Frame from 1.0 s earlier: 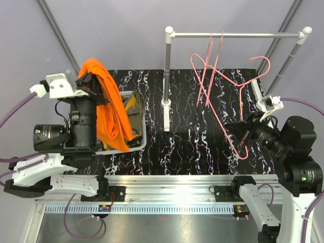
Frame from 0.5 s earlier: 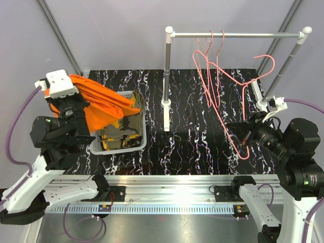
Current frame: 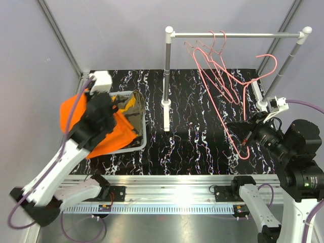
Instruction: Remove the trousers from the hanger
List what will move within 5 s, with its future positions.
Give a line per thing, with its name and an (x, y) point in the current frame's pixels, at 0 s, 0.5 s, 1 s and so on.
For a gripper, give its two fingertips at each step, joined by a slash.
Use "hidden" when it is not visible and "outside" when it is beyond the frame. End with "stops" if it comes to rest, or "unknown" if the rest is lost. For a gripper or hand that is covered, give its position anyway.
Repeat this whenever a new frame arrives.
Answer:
orange trousers: (96, 125) (109, 123) (112, 121) (114, 119) stops
pink hanger: (232, 98) (233, 99) (233, 99) (244, 96) (261, 95) (258, 86) (244, 74) (230, 70) (226, 69) (221, 68) (217, 66)
pink hanger: (210, 68) (208, 64) (209, 65) (207, 67) (206, 69) (206, 69) (203, 69) stops
pink hanger: (219, 68) (217, 65) (217, 65) (217, 67) (216, 69) (215, 69) (213, 69) (213, 68) (213, 69) (214, 68) (212, 66)
robot's left gripper: (92, 93)/(92, 93) (120, 93)/(120, 93) (129, 91)/(137, 92) (114, 88)/(133, 84) (122, 109)/(136, 105) (118, 109)/(134, 103) (91, 108)/(111, 101) (84, 124)/(106, 120) (81, 127)/(102, 122) (71, 128)/(92, 120) (70, 129)/(93, 124)
robot's right gripper: (229, 123)/(229, 123) (229, 125)/(229, 125) (229, 124)/(229, 124) (238, 120)/(238, 120) (255, 118)/(255, 118) (250, 109)/(250, 109) (244, 86)/(244, 86) (226, 88)/(226, 88) (216, 91)/(227, 92) (228, 97)/(249, 99) (239, 124)/(260, 125)

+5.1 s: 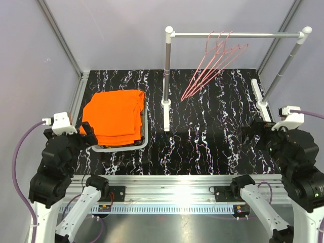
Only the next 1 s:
robot's left gripper: (69, 132)/(92, 127) (67, 139)/(90, 135) (65, 140)/(88, 136)

